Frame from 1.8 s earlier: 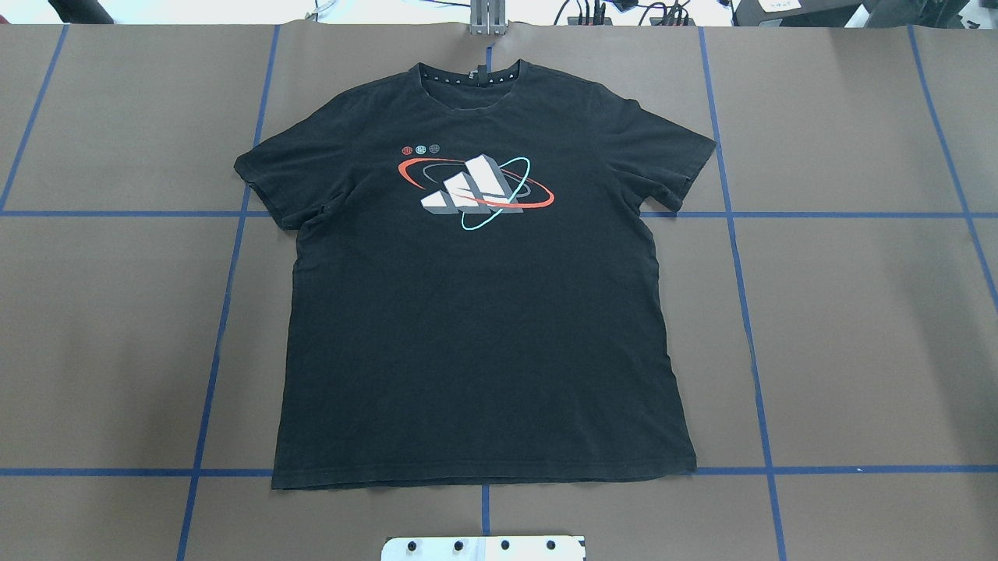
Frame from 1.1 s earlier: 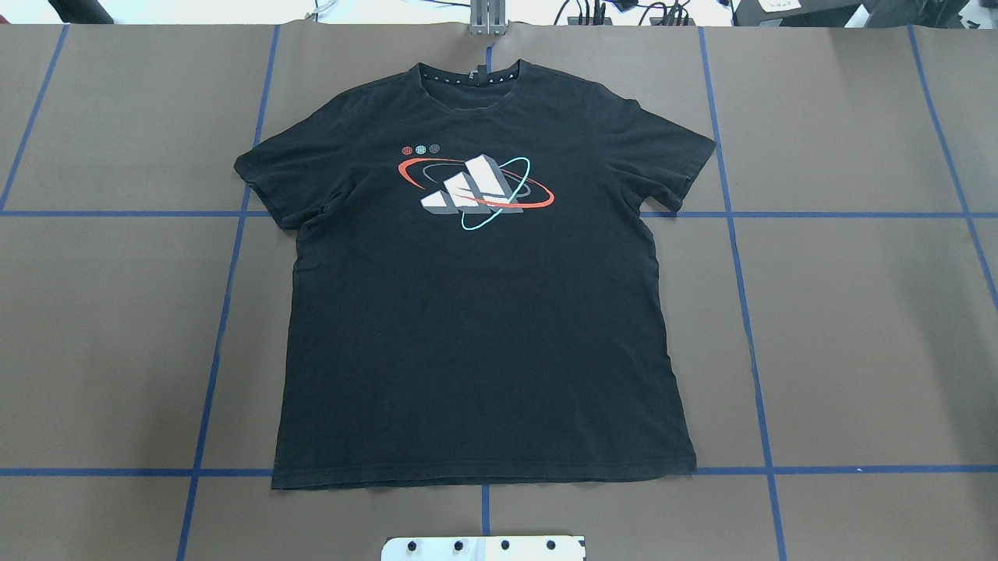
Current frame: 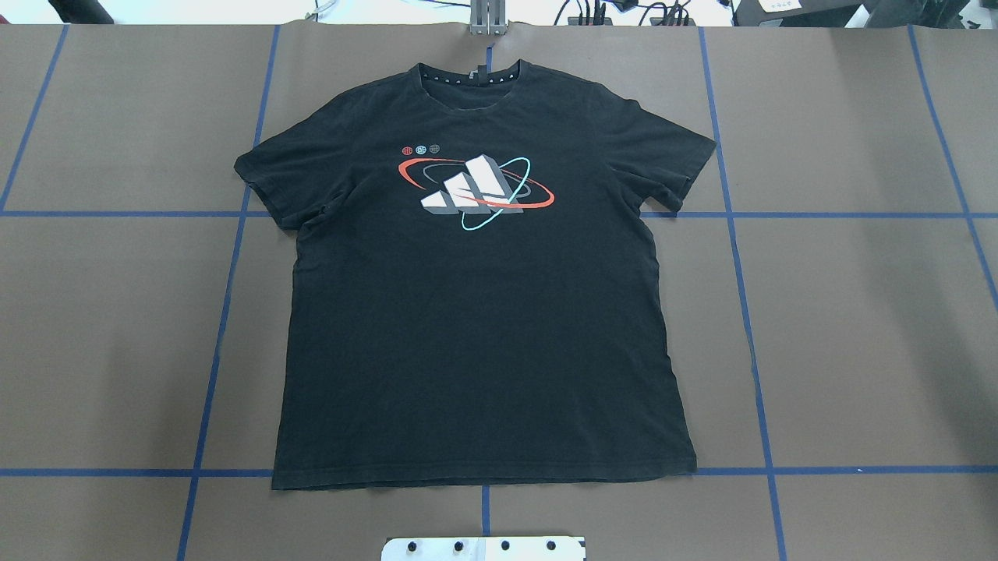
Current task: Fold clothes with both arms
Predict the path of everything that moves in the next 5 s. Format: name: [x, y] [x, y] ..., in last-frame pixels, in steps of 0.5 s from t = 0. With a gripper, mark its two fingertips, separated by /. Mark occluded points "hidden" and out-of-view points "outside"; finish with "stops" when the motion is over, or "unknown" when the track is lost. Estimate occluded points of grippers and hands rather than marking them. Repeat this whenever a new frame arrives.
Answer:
robot's right gripper: outside [880, 151]/[930, 154] [761, 119]/[808, 131] [707, 122]/[750, 136] [692, 128]/[728, 138] [694, 134]/[725, 141] [700, 137]/[722, 142] [708, 139]/[712, 140] [673, 113]/[673, 113] [585, 110]/[586, 110] [547, 127]/[547, 127]

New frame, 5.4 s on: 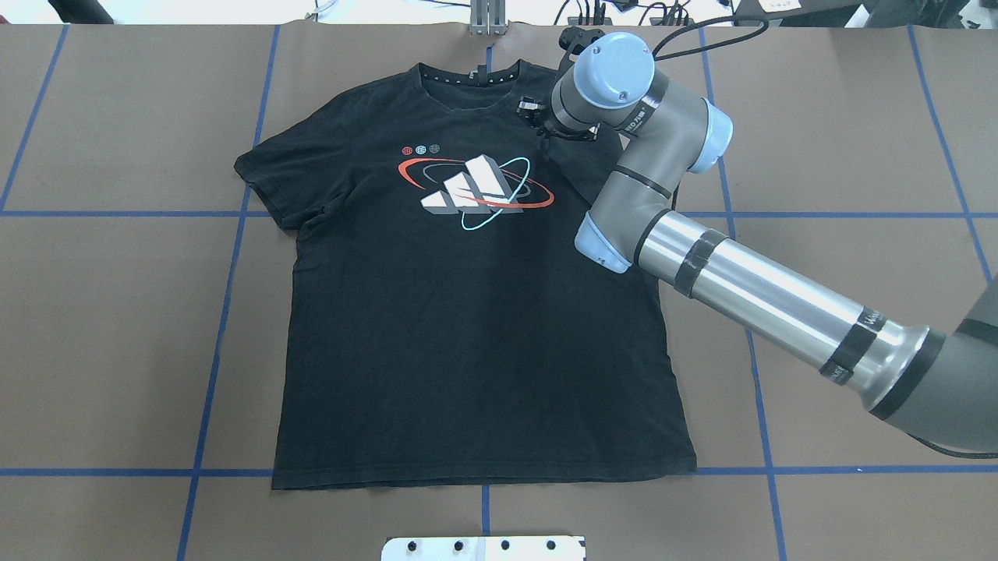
robot's left gripper: outside outside [91, 113]/[135, 130] [171, 143]/[204, 156] [210, 162]/[230, 169] [222, 162]/[240, 168] [231, 165]/[248, 170] [241, 169]/[248, 171] [263, 156]/[263, 156] [320, 139]/[320, 139] [377, 141]/[377, 141]
robot's right gripper: [541, 131]/[547, 133] [512, 119]/[554, 135] [550, 152]/[599, 170] [598, 185]/[648, 204] [605, 187]/[655, 206] [605, 186]/[656, 205] [607, 186]/[657, 205] [609, 186]/[660, 205] stops

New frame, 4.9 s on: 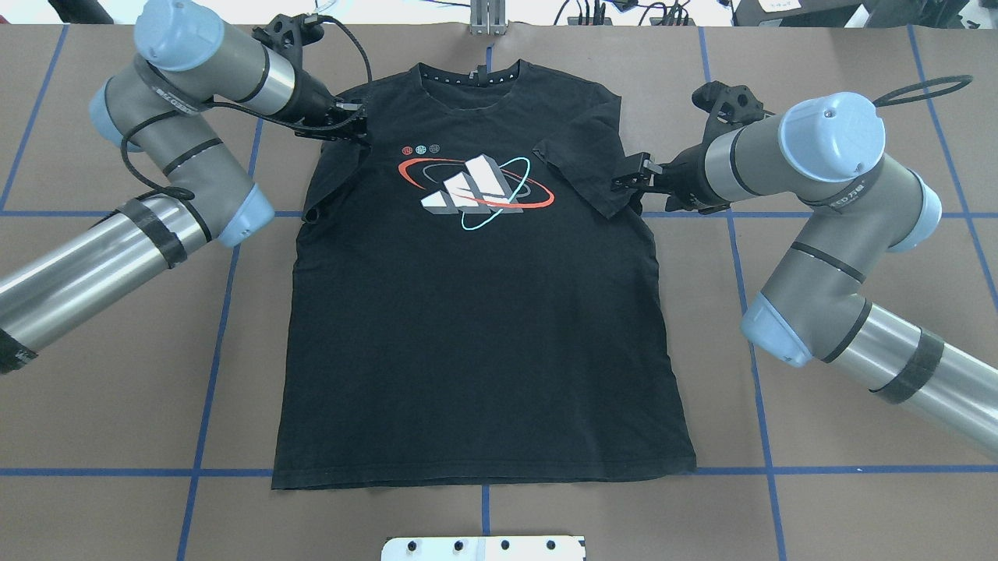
robot's left gripper: [371, 141]/[371, 141] [400, 141]/[402, 141] [382, 147]/[420, 139] [350, 176]/[390, 167] [312, 235]/[357, 223] [306, 243]/[352, 230] [311, 249]/[358, 237] stops
robot's right gripper: [615, 186]/[665, 204] [617, 188]/[666, 206] [619, 190]/[669, 209] [631, 263]/[684, 294] [649, 381]/[696, 416] [673, 444]/[720, 478] [676, 453]/[720, 486] [668, 455]/[710, 485] [667, 449]/[701, 474] [672, 444]/[698, 462] [681, 445]/[690, 451]

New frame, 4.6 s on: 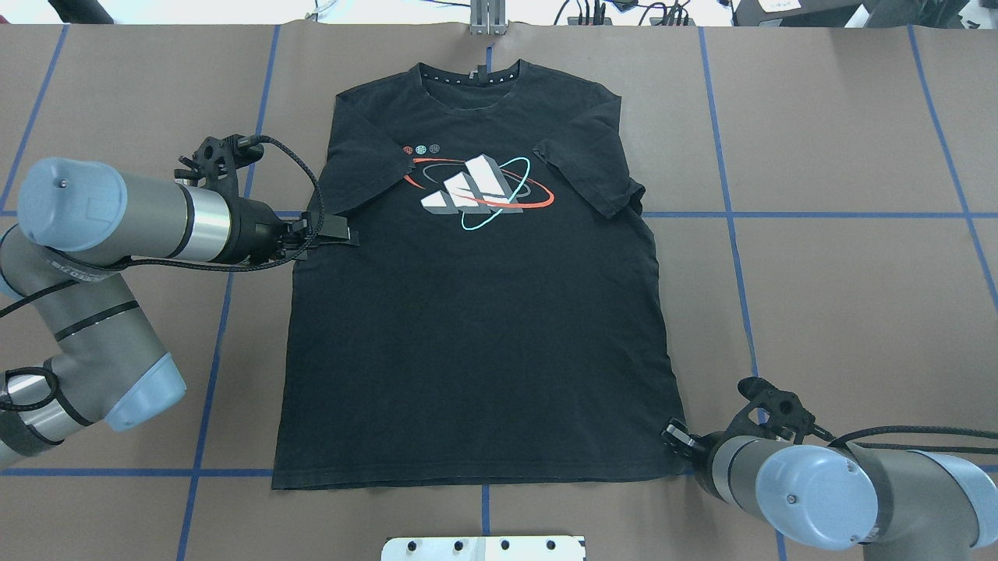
black printed T-shirt: [479, 280] [479, 280] [479, 284] [480, 288] [488, 295] [488, 295] [488, 295] [488, 295] [488, 295] [488, 295] [496, 311]
robot's left gripper: [309, 252]/[357, 240] [310, 252]/[357, 240] [308, 305]/[358, 287] [272, 412]/[323, 393] [255, 462]/[310, 441] [258, 501]/[309, 481] [272, 507]/[305, 493] [272, 506]/[303, 494] [274, 504]/[298, 495] [284, 499]/[285, 499] [276, 509]/[277, 508]
robot's right gripper: [673, 442]/[697, 460] [685, 446]/[687, 448] [685, 448]/[687, 449] [690, 462]/[692, 463] [701, 469]/[702, 470] [701, 469]/[703, 471] [701, 469]/[703, 470] [701, 468]/[703, 470] [701, 468]/[703, 470] [702, 468]/[703, 470] [718, 485]/[720, 486]

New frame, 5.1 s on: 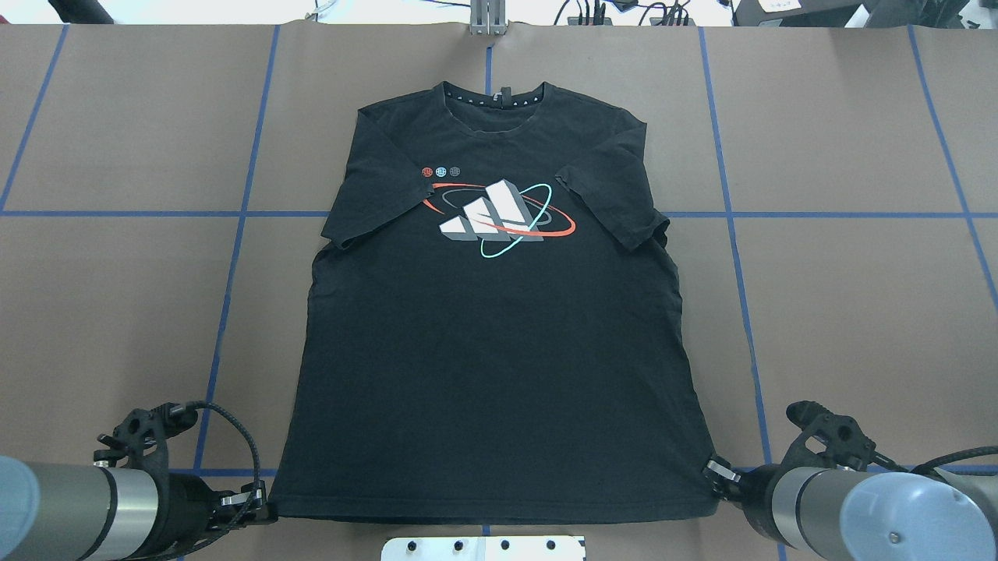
black printed T-shirt: [497, 315] [496, 312] [498, 252] [495, 215] [493, 203] [493, 198] stops
robot's left gripper: [275, 512]/[276, 511] [281, 470]/[281, 470] [297, 297]/[298, 297] [289, 185]/[290, 185] [291, 148]/[292, 147] [306, 133]/[306, 133] [314, 112]/[321, 110] [301, 100]/[320, 93] stops
robot's right gripper: [718, 487]/[720, 488] [717, 447]/[719, 448] [698, 318]/[700, 320] [690, 191]/[692, 193] [686, 150]/[687, 151] [667, 129]/[668, 130] [658, 114]/[660, 116] [640, 91]/[669, 120] [648, 157]/[688, 197] [648, 239]/[690, 276] [650, 254]/[688, 290]

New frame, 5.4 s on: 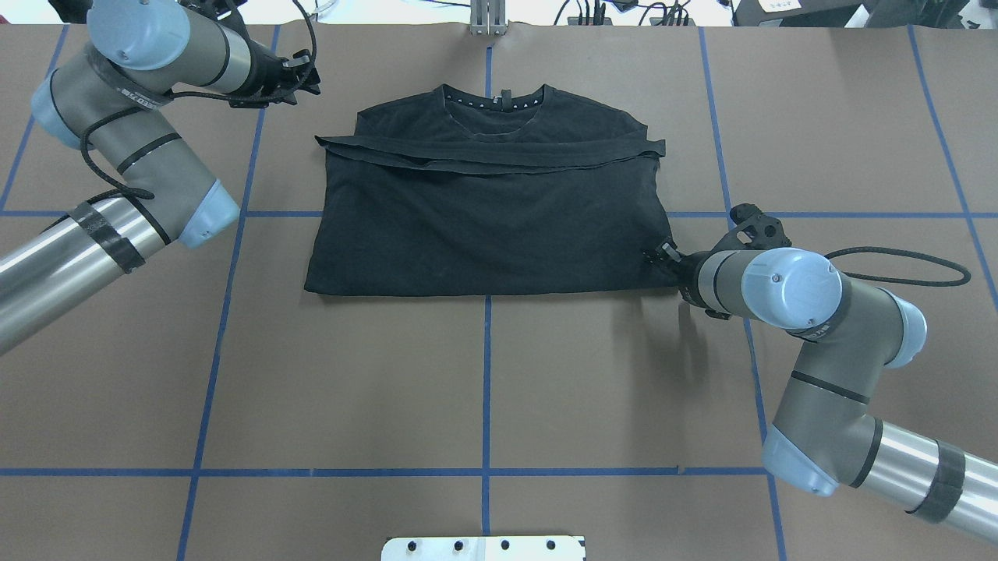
black printed T-shirt: [493, 195] [493, 195] [491, 195] [520, 210] [554, 279] [581, 343] [582, 358] stops
robot's left gripper: [296, 99]/[317, 89] [293, 101]/[314, 92] [291, 103]/[313, 93] [292, 101]/[313, 91] [302, 101]/[324, 91] [317, 117]/[338, 105] [336, 162]/[359, 147] [354, 241]/[379, 228] [351, 279]/[378, 266] [347, 292]/[374, 280] [353, 296]/[376, 286]
robot's right gripper: [650, 258]/[686, 292] [652, 264]/[676, 286] [667, 266]/[668, 267] [709, 283]/[710, 284] [730, 395]/[731, 396] [683, 537]/[685, 539] [659, 494]/[697, 534] [650, 314]/[694, 375] [640, 243]/[681, 300] [630, 225]/[671, 280] [632, 221]/[673, 277]

